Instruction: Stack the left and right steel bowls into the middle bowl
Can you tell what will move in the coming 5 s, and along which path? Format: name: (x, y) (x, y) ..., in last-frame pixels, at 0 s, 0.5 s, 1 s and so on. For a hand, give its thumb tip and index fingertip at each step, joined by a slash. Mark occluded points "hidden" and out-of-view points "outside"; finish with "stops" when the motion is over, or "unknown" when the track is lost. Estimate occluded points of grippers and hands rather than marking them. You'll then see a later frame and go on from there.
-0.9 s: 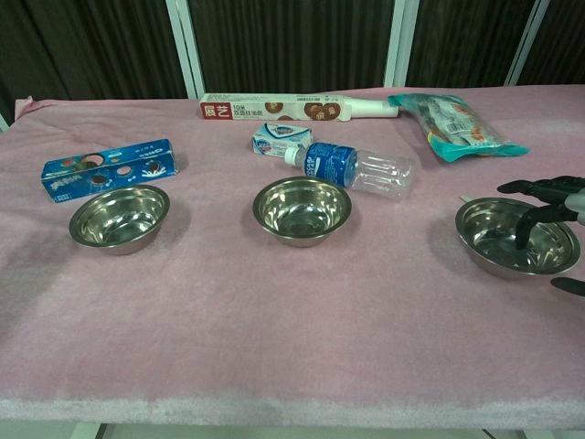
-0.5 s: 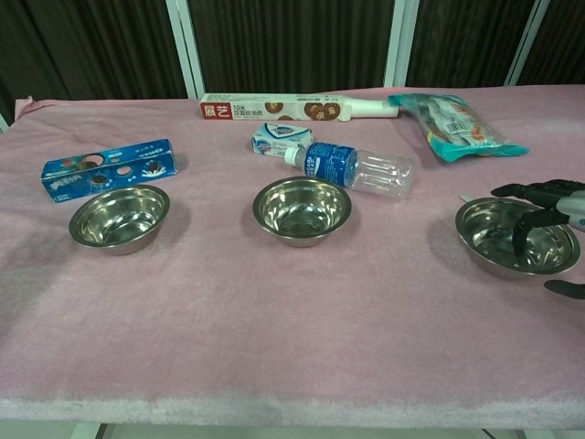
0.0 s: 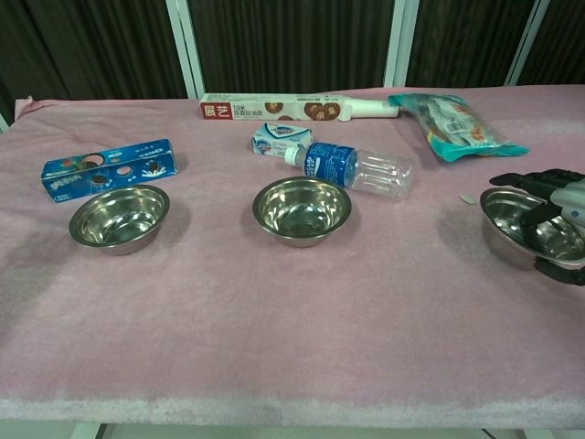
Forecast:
steel bowl: (539, 229) (486, 160) (348, 154) (310, 177) (303, 204) (302, 209) stops
steel bowl: (120, 219) (120, 219) (120, 219) (120, 219) (120, 219) (120, 219) (120, 219) (133, 215) (165, 180) (244, 163) (295, 187)
left robot hand: outside outside outside outside outside (18, 232)/(53, 155) (85, 256)/(113, 209) (115, 245)/(125, 226) (143, 200)/(144, 190) (218, 178)/(219, 168) (259, 203)/(271, 168)
right robot hand: (535, 262)/(522, 226) (486, 190)/(478, 157) (347, 176)/(340, 142) (308, 203)/(295, 171) (328, 224)/(277, 152) outside outside outside outside outside outside

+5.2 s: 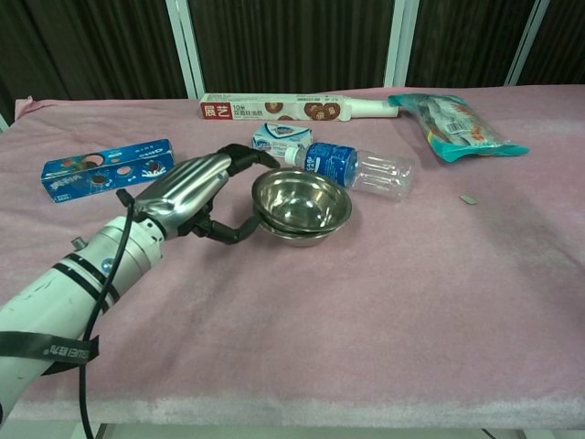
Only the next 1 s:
left robot hand: (259, 218)/(279, 166) (191, 209)/(205, 126) outside

